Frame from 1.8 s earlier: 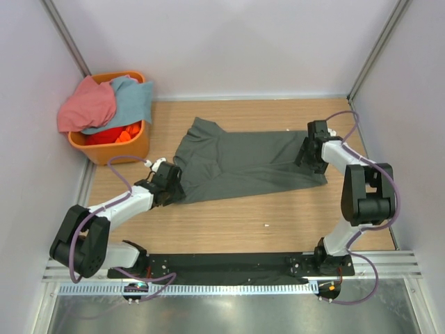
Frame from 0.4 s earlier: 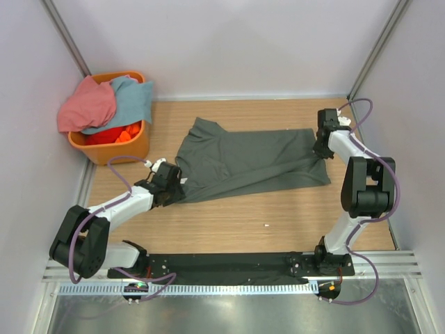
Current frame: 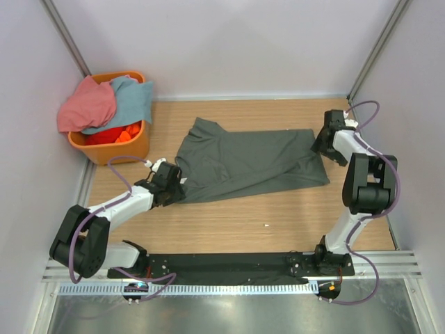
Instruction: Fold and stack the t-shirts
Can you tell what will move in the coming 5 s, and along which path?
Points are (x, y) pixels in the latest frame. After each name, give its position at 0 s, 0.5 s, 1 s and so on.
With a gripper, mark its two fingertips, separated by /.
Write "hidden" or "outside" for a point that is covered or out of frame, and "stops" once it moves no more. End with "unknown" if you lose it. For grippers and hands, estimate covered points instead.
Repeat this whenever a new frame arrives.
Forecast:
dark grey t-shirt: (245, 162) (245, 162) (245, 162) (247, 167) (248, 171) stops
robot's left gripper: (174, 200)/(182, 196) (174, 200)/(182, 196) (174, 200)/(182, 197) (174, 200)/(174, 200) (159, 194)/(180, 186) (186, 126)/(203, 119) (196, 127)/(210, 122) (208, 125)/(209, 124) stops
robot's right gripper: (320, 154)/(340, 164) (324, 173)/(340, 184) (320, 179)/(328, 185) (326, 188)/(326, 188) (326, 169)/(345, 187) (312, 151)/(332, 166) (308, 154)/(327, 168) (306, 157)/(324, 170) (312, 130)/(326, 140) (314, 136)/(321, 142) (316, 139)/(316, 139)

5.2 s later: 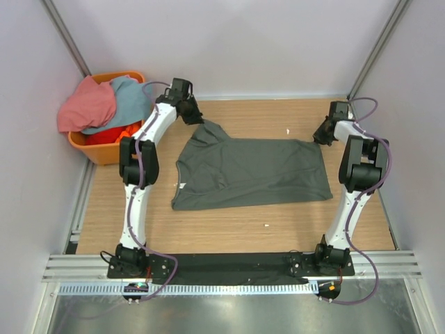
dark grey t-shirt: (248, 171) (246, 170) (247, 174) (248, 180) (248, 184) (248, 184) (248, 184) (242, 181) (238, 180) (237, 181) (233, 186)
robot's left gripper: (204, 122)/(204, 122) (195, 124)/(195, 124) (189, 138)/(189, 138) (191, 164)/(191, 164) (185, 185)/(188, 184) (176, 186)/(194, 182) (184, 194)/(198, 190) (199, 155)/(213, 152) (212, 132)/(229, 129) (187, 156)/(206, 154) (184, 179)/(203, 177)
robot's right gripper: (316, 141)/(316, 141) (317, 134)/(317, 134) (317, 141)/(317, 141) (321, 147)/(321, 147) (321, 162)/(324, 164) (318, 148)/(335, 161) (278, 169)/(294, 176) (250, 187)/(265, 194) (228, 174)/(248, 179) (256, 188)/(277, 193) (235, 232)/(253, 234)

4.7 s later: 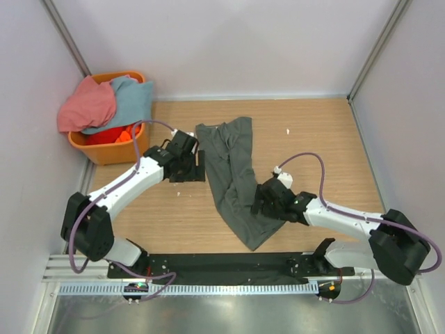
dark grey t-shirt: (237, 182) (229, 191) (227, 192) (227, 192) (229, 187) (229, 177) stops
robot's left gripper: (185, 180)/(204, 179) (184, 192)/(203, 191) (189, 185)/(209, 184) (198, 140)/(212, 137) (208, 132)/(208, 132) (191, 122)/(206, 119) (200, 150)/(211, 150) (211, 214)/(222, 216) (206, 227)/(216, 229) (208, 232)/(210, 232) (205, 233)/(205, 233)
robot's right gripper: (252, 209)/(271, 214) (222, 235)/(246, 234) (248, 161)/(269, 166) (248, 131)/(259, 135) (253, 128)/(254, 129) (250, 113)/(267, 118) (231, 156)/(246, 156) (247, 210)/(256, 210) (246, 226)/(258, 225) (254, 233)/(255, 233) (259, 233)/(259, 233)

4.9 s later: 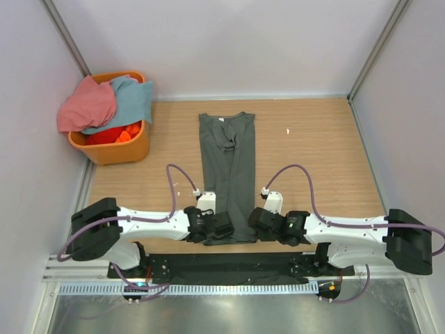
dark grey t-shirt: (229, 178) (229, 179) (229, 180) (229, 180) (229, 180) (228, 174) (228, 167) (231, 163) stops
robot's left gripper: (206, 233)/(206, 233) (192, 236)/(207, 235) (196, 235)/(211, 234) (201, 239)/(212, 238) (208, 239)/(208, 239) (206, 224)/(206, 224) (196, 195)/(198, 195) (203, 171)/(205, 171) (198, 181)/(205, 180) (198, 199)/(212, 198) (209, 176)/(218, 175)
robot's right gripper: (258, 233)/(258, 233) (251, 233)/(267, 234) (252, 235)/(265, 236) (253, 240)/(259, 240) (255, 241)/(255, 241) (250, 225)/(250, 225) (252, 189)/(252, 189) (256, 171)/(256, 171) (254, 173)/(274, 175) (257, 173)/(278, 176) (251, 176)/(271, 179)

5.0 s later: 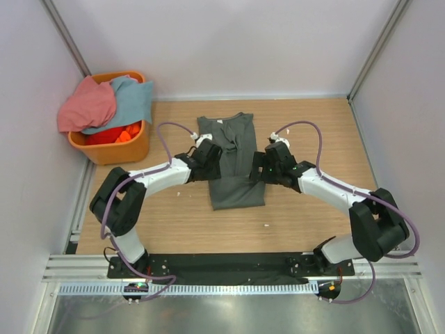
dark grey t-shirt: (232, 161) (232, 161) (232, 161) (231, 157) (231, 153) (231, 152) (231, 152) (230, 158) (226, 168) stops
robot's left gripper: (209, 176)/(218, 175) (211, 179)/(216, 178) (212, 176)/(213, 176) (211, 160)/(211, 160) (211, 147)/(211, 147) (195, 145)/(210, 145) (224, 170)/(236, 170) (226, 183)/(236, 182) (211, 188)/(229, 189) (181, 204)/(203, 202) (186, 207)/(203, 203)
robot's right gripper: (251, 176)/(271, 179) (252, 177)/(264, 178) (257, 177)/(257, 177) (254, 158)/(255, 158) (253, 153)/(254, 153) (248, 138)/(268, 140) (249, 160)/(249, 160) (252, 183)/(252, 183) (247, 180)/(264, 182) (251, 207)/(266, 211) (245, 206)/(255, 210)

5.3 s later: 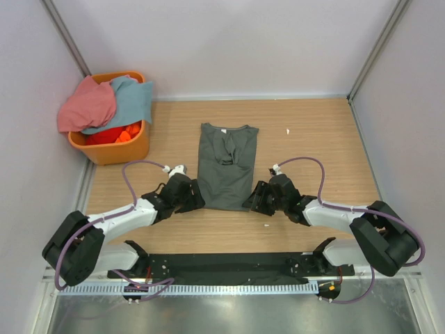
dark grey t-shirt: (226, 168) (226, 168) (227, 177) (231, 179) (235, 179) (237, 179) (238, 179) (238, 179) (233, 178) (226, 177) (224, 174)
robot's left gripper: (190, 205)/(204, 202) (199, 203)/(201, 202) (206, 209)/(206, 209) (198, 177)/(199, 177) (193, 161)/(195, 161) (208, 168)/(217, 166) (218, 167)/(225, 164) (221, 169)/(221, 169) (207, 163)/(207, 163) (194, 172)/(194, 172) (195, 149)/(195, 149)
robot's right gripper: (243, 205)/(252, 208) (245, 208)/(246, 208) (254, 211)/(254, 211) (255, 178)/(255, 178) (257, 162)/(257, 162) (258, 169)/(258, 169) (257, 171)/(257, 171) (258, 171)/(258, 171) (258, 175)/(258, 175) (252, 176)/(252, 176) (251, 159)/(251, 159)

